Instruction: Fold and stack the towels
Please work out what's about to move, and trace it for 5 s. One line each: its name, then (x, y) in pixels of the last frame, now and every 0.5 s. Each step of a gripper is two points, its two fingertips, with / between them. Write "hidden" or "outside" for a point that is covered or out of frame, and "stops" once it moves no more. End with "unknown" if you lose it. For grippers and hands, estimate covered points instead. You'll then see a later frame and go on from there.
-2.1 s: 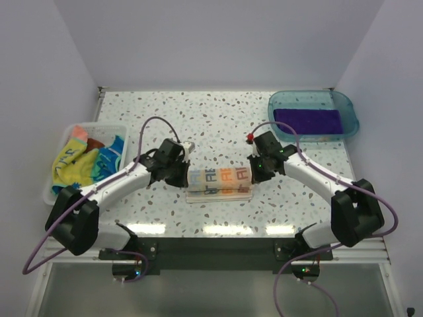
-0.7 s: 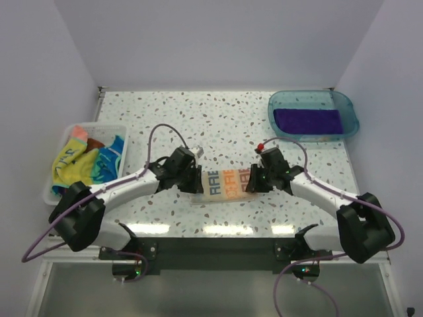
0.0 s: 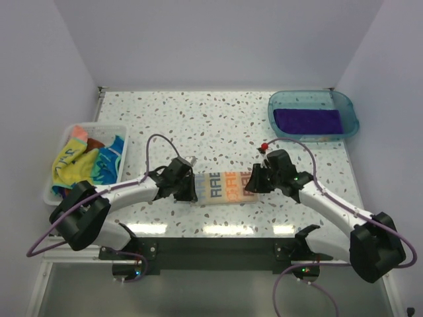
cream towel with coloured letters: (225, 188) (220, 188) (217, 185) (208, 185) (206, 185) (205, 183) (204, 182) stops
robot's left gripper: (195, 199)/(196, 199) (192, 196)/(193, 196) (186, 192)/(187, 192) (171, 186)/(183, 185) (185, 177)/(204, 184) (228, 193)/(236, 205) (226, 197)/(232, 210) (227, 198)/(227, 198) (225, 196)/(225, 196) (226, 192)/(226, 192) (227, 191)/(227, 191)
robot's right gripper: (245, 189)/(248, 189) (237, 201)/(239, 201) (246, 176)/(248, 176) (253, 174)/(257, 174) (257, 178)/(274, 179) (266, 183)/(287, 188) (267, 184)/(287, 190) (264, 183)/(283, 189) (243, 182)/(256, 193) (227, 178)/(237, 191) (221, 179)/(226, 185)

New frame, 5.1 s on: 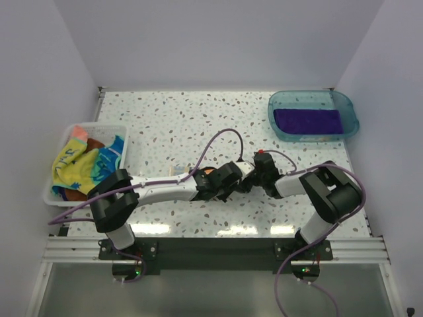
cream towel with coloured letters: (202, 180) (206, 180) (228, 139) (265, 114) (290, 108) (296, 113) (302, 118) (305, 119) stops
robot's left gripper: (227, 191)/(227, 191) (213, 175)/(230, 188) (152, 148)/(176, 149) (143, 156)/(166, 156) (141, 157)/(164, 158) (143, 160)/(165, 161) (143, 160)/(165, 161) (147, 159)/(169, 159) (100, 141)/(122, 129) (77, 178)/(90, 162) (87, 167)/(88, 166)
robot's right gripper: (223, 182)/(226, 184) (229, 175)/(229, 175) (246, 126)/(247, 126) (281, 98)/(281, 98) (314, 101)/(314, 101) (317, 103)/(318, 103) (321, 107)/(326, 106) (319, 106)/(343, 106) (241, 144)/(263, 138) (235, 165)/(256, 158) (237, 173)/(258, 165)

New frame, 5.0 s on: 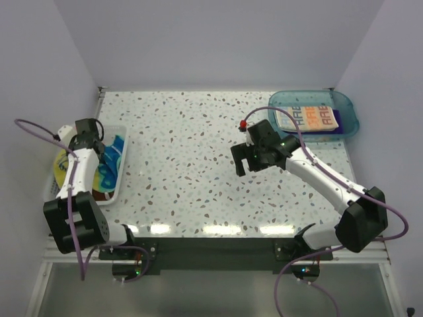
yellow and green crocodile towel: (88, 165) (93, 158) (99, 155) (104, 154) (103, 151) (127, 131) (206, 144) (232, 181) (210, 188) stops
robot's left gripper: (88, 164)/(89, 163) (105, 155)/(109, 151) (105, 148)/(122, 135) (78, 158)/(93, 141) (89, 152)/(90, 151) (115, 89)/(115, 89) (214, 112)/(215, 112) (219, 113)/(223, 114) (196, 122)/(215, 127) (182, 166)/(198, 169) (182, 200)/(195, 203)
robot's right gripper: (237, 172)/(258, 165) (237, 173)/(258, 166) (236, 173)/(257, 166) (237, 174)/(257, 167) (238, 177)/(258, 170) (242, 175)/(263, 168) (260, 158)/(285, 155) (269, 152)/(295, 152) (248, 171)/(269, 166) (233, 171)/(239, 169) (229, 174)/(233, 172)

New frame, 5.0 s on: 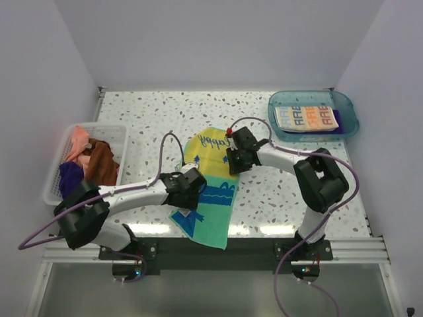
yellow and green crocodile towel: (210, 187) (222, 179) (225, 179) (223, 181) (222, 183) (220, 186) (220, 188) (219, 191) stops
robot's left gripper: (180, 203)/(193, 205) (175, 211)/(188, 212) (178, 235)/(187, 237) (191, 195)/(200, 196) (196, 199)/(204, 201) (194, 226)/(204, 229) (188, 157)/(202, 158) (196, 137)/(206, 140) (205, 142)/(206, 143) (229, 152)/(234, 155) (211, 147)/(225, 150)
robot's right gripper: (231, 173)/(235, 172) (249, 162)/(254, 162) (249, 167)/(255, 167) (244, 165)/(252, 164) (242, 167)/(249, 166) (240, 168)/(246, 166) (238, 166)/(252, 163) (237, 174)/(254, 172) (236, 179)/(252, 177) (249, 175)/(268, 175) (257, 180)/(277, 182)

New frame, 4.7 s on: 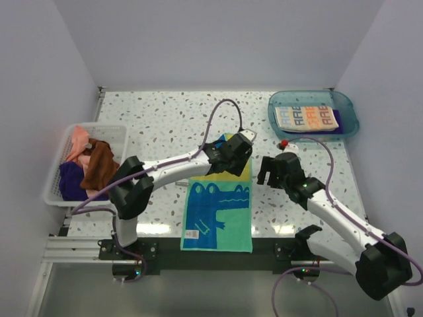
robot's left gripper: (231, 164)/(240, 168) (215, 148)/(226, 151) (226, 149)/(234, 151) (226, 151)/(232, 153) (226, 151)/(230, 152) (220, 149)/(224, 150) (219, 149)/(222, 149) (218, 150)/(221, 150) (219, 150)/(223, 151) stops
robot's right gripper: (258, 176)/(277, 178) (257, 181)/(276, 183) (256, 182)/(275, 184) (256, 182)/(275, 184) (256, 182)/(275, 184) (255, 181)/(274, 183) (245, 169)/(252, 169) (240, 165)/(240, 165) stops

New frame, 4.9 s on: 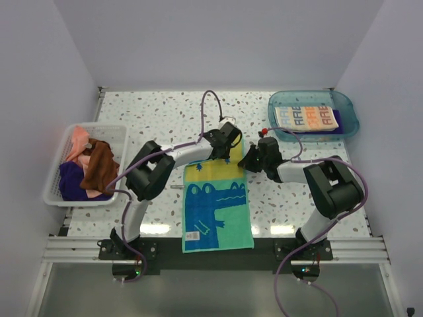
yellow and green crocodile towel: (217, 193) (217, 193) (216, 192) (219, 191) (219, 191) (219, 191) (219, 191) (219, 191) (219, 190) (218, 188) (214, 173)
robot's left gripper: (219, 152)/(224, 154) (218, 153)/(219, 153) (198, 140)/(199, 140) (178, 124)/(193, 127) (184, 123)/(198, 129) (186, 126)/(198, 133) (186, 126)/(198, 134) (188, 132)/(197, 137) (191, 131)/(198, 135) (196, 132)/(197, 132) (194, 119)/(194, 119)
robot's right gripper: (239, 164)/(239, 164) (239, 164)/(239, 164) (240, 164)/(240, 164) (243, 155)/(249, 156) (243, 131)/(250, 128) (243, 133)/(247, 131) (243, 133)/(246, 131) (244, 132)/(244, 132) (244, 132)/(244, 132) (244, 132)/(244, 132) (242, 118)/(242, 118)

